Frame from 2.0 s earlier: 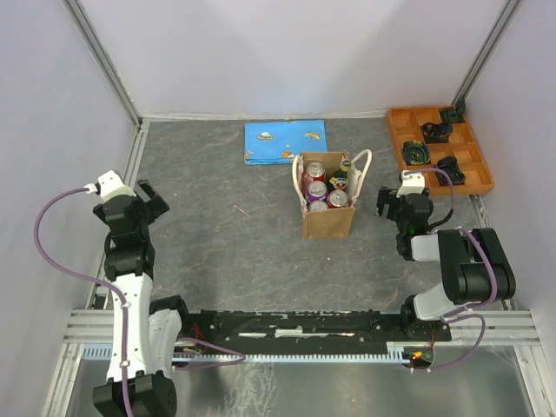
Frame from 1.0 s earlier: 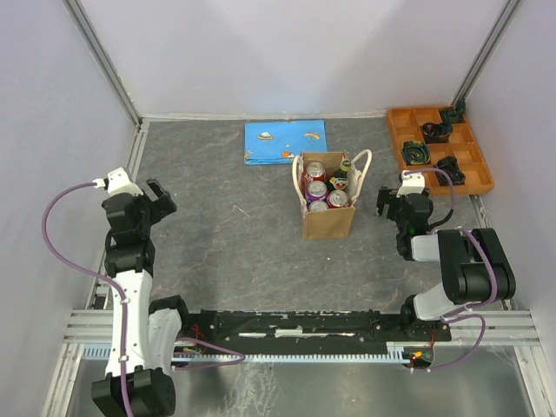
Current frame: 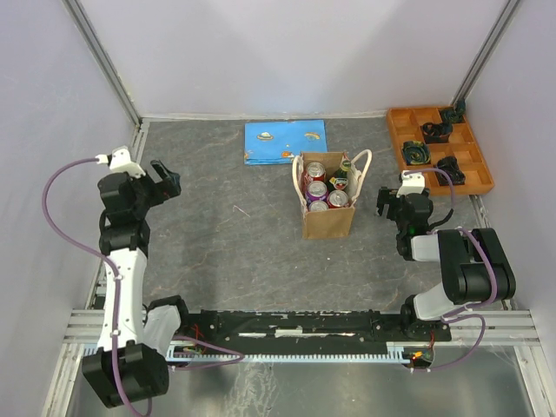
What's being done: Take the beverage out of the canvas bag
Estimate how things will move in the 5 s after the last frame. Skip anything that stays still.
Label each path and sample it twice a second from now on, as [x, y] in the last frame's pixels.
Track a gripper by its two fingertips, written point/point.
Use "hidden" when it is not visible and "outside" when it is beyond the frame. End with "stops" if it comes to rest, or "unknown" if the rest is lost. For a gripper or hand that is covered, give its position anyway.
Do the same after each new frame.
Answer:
robot's left gripper: [150, 184]/[177, 175] [204, 157]/[231, 157] [286, 158]/[295, 162] [326, 178]/[332, 183] [322, 180]/[336, 191] [331, 189]/[349, 206] [334, 188]/[352, 205] [333, 191]/[348, 206] [335, 193]/[348, 206] [334, 194]/[349, 209] [330, 202]/[344, 216]

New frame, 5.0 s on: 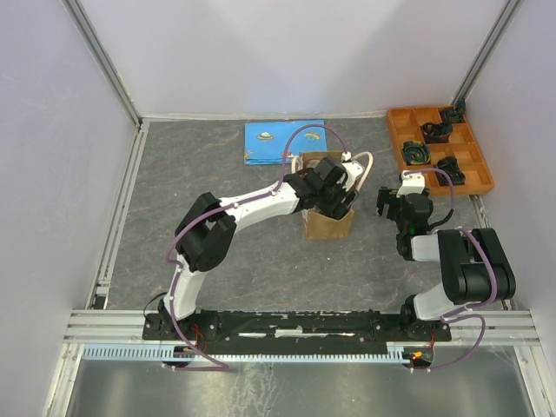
robot's left gripper: [330, 202]/[344, 216] [326, 201]/[341, 215] [327, 165]/[345, 181] [281, 128]/[305, 142] [211, 143]/[236, 147] [228, 170]/[250, 171] [238, 180]/[258, 181] [238, 178]/[264, 179] [240, 144]/[268, 146] [305, 134]/[330, 149] [307, 171]/[333, 185]

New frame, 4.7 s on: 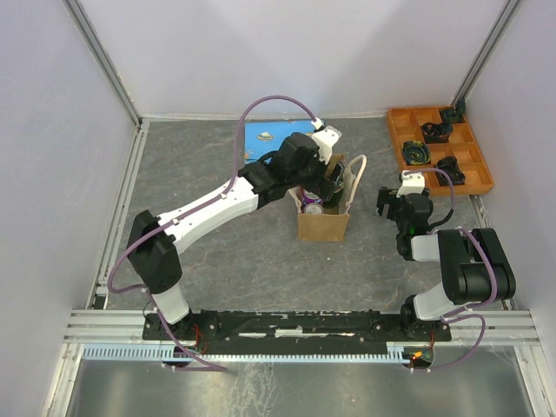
purple soda can: [313, 215] [313, 215] [313, 215] hidden hidden hidden hidden hidden hidden [278, 159] [210, 170]
robot's left gripper: [313, 169]/[337, 185] [307, 179]/[333, 193] [304, 192]/[330, 204] [304, 203]/[331, 213] [306, 207]/[333, 216] [308, 210]/[332, 218] [309, 215]/[329, 222] [313, 209]/[333, 217] [322, 175]/[343, 187] [260, 135]/[285, 142] [199, 164]/[222, 164]

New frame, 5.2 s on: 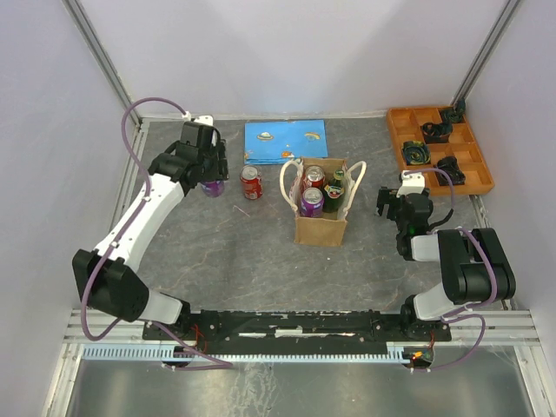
purple soda can: [212, 180] [220, 182] [221, 188] stops
robot's left gripper: [201, 173]/[224, 171] [209, 177]/[229, 175] [211, 183]/[230, 179] [209, 184]/[233, 180] [206, 178]/[232, 173] [243, 125]/[273, 133] [307, 157]/[330, 175] [308, 171]/[330, 189] [305, 181]/[326, 198] [304, 194]/[324, 208] [307, 196]/[323, 207]

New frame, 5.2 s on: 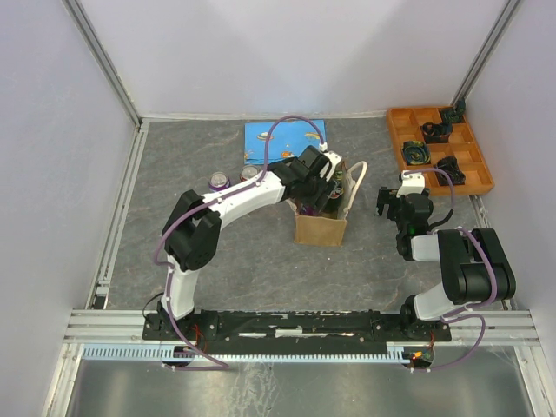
purple soda can: [312, 204] [316, 180] [296, 162] [248, 174] [252, 187] [257, 198] [258, 205] stops
robot's left gripper: [307, 197]/[323, 208] [313, 169]/[331, 181] [273, 118]/[298, 130] [214, 150]/[239, 155] [242, 177]/[263, 181] [248, 189]/[267, 193] [248, 197]/[267, 202] [247, 197]/[273, 204] [246, 173]/[274, 179] [268, 133]/[292, 143] [321, 158]/[331, 169]

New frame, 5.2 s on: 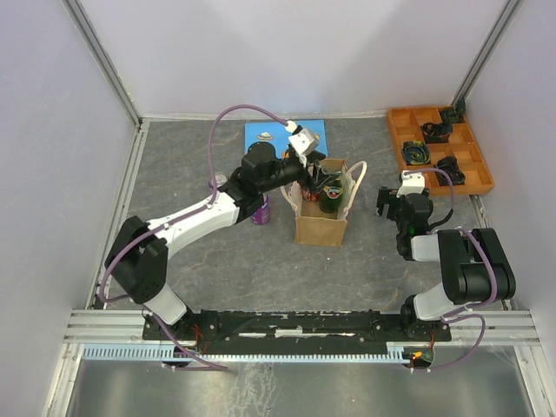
green glass bottle: [333, 192] [333, 192] [333, 192] [333, 192] [333, 192] [336, 176] [312, 147] [259, 154] [223, 190] [220, 206] [225, 208]
robot's left gripper: [326, 156]/[338, 174] [334, 157]/[347, 178] [340, 158]/[352, 176] [342, 164]/[350, 177] [344, 168]/[349, 175] [346, 157]/[351, 164] [333, 105]/[341, 113] [263, 102]/[275, 109] [216, 157]/[227, 160] [207, 171]/[218, 172] [218, 177]/[228, 178]

